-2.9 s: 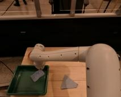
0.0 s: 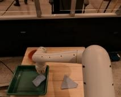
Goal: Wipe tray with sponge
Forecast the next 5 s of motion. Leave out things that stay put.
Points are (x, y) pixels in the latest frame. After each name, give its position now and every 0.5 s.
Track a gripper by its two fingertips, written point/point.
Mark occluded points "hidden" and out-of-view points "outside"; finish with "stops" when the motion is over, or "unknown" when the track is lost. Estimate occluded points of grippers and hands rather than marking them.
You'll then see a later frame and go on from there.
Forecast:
grey sponge: (39, 80) (39, 80) (39, 81) (39, 80) (39, 78) (35, 80) (34, 83) (39, 81) (37, 78) (33, 80) (37, 80)
robot's right gripper: (42, 75)/(41, 75) (42, 75)/(41, 75) (42, 75)/(41, 75) (42, 74)/(41, 74) (41, 72)/(40, 72) (34, 75)/(33, 75) (36, 79)/(35, 79) (43, 76)/(42, 76) (39, 72)/(38, 72) (33, 77)/(32, 77) (40, 76)/(39, 76)

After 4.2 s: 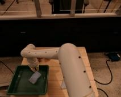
grey sponge: (35, 77) (32, 82) (40, 79) (39, 77) (39, 78) (40, 79) (40, 80) (38, 79) (36, 78) stops
robot's right gripper: (36, 73)/(35, 73) (33, 77)/(32, 78) (43, 73)/(42, 74) (40, 72)/(39, 72) (32, 76)/(31, 77) (37, 78)/(37, 78) (43, 74)/(42, 74) (37, 73)/(37, 73) stops

